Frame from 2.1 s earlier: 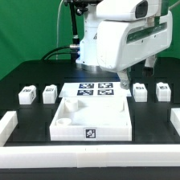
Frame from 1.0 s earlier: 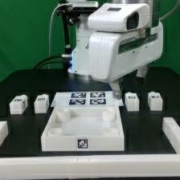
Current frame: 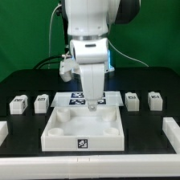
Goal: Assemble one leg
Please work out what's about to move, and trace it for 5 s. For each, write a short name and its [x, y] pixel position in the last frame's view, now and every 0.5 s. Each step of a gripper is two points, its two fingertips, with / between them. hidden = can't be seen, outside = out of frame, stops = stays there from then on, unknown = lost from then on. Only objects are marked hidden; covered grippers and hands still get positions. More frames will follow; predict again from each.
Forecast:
white square tabletop: [84, 128] [84, 128] [85, 129] [88, 130] [91, 131] [108, 134] [130, 138] [134, 139] stops
robot gripper: [92, 111]/[93, 96] [90, 117]/[90, 102] [89, 120]/[90, 107] [91, 119]/[92, 110] [94, 119]/[94, 114] [108, 122]/[108, 118] [126, 127]/[125, 123] [130, 131]/[127, 119] [130, 134]/[126, 116] [133, 127]/[129, 109] [139, 111]/[136, 96]

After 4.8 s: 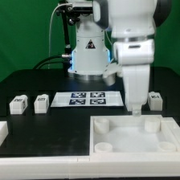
white table leg with tags: [155, 101] [155, 101] [155, 101] [155, 101] [155, 101] [155, 101] [155, 101] [155, 101] [156, 101] [157, 101] [155, 91]
robot gripper: [137, 116]/[133, 100] [142, 105]/[139, 91] [144, 101]/[163, 91] [144, 97]/[177, 92] [141, 97]/[176, 94] [139, 99]/[174, 97] [141, 101]/[174, 100] [142, 103]/[174, 102] [145, 104]/[171, 103] [149, 103]/[167, 103] [148, 92]/[163, 91]

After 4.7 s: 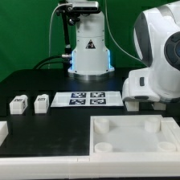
white table leg with tags: [158, 100] [153, 84] [150, 71] [154, 72] [157, 78] [160, 88] [161, 103] [168, 117] [169, 122] [169, 127] [166, 127]
robot gripper: [151, 103]/[165, 103] [146, 84]/[162, 83] [143, 68]/[161, 66] [145, 65]/[165, 61] [147, 69]/[168, 64] [149, 77]/[171, 73] [149, 91]/[173, 87] [156, 106]/[178, 102] [157, 111]/[178, 106] [157, 116]/[178, 112] [153, 117]/[178, 111]

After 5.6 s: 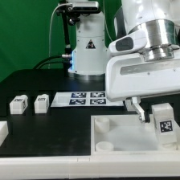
white table leg with tags: [165, 127] [165, 127] [165, 127] [165, 127] [166, 127] [167, 127] [168, 127] [168, 127] stops
robot gripper: [147, 118]/[178, 110] [147, 118]/[178, 110] [140, 114]/[178, 107] [143, 116]/[178, 108] [149, 118]/[178, 112] [155, 119]/[178, 116] [156, 116]/[178, 122] [157, 115]/[178, 126] [157, 114]/[178, 130] [156, 117]/[178, 126] [154, 120]/[178, 119]

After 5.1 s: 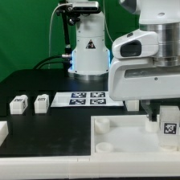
robot gripper: [154, 121]/[178, 118] [157, 118]/[177, 122] [162, 116]/[175, 126] [163, 114]/[177, 129] [156, 114]/[178, 129] [144, 119]/[178, 122] [153, 118]/[178, 121] [161, 116]/[176, 125] [160, 116]/[175, 126] [154, 116]/[177, 125] [148, 117]/[178, 123]

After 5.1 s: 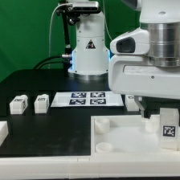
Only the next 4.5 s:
robot gripper: [147, 118]/[178, 123] [152, 118]/[178, 123] [156, 118]/[174, 125] [157, 115]/[178, 129] [154, 114]/[178, 131] [150, 117]/[178, 124] [152, 121]/[178, 121] [156, 121]/[178, 122] [160, 119]/[177, 126] [163, 118]/[174, 129]

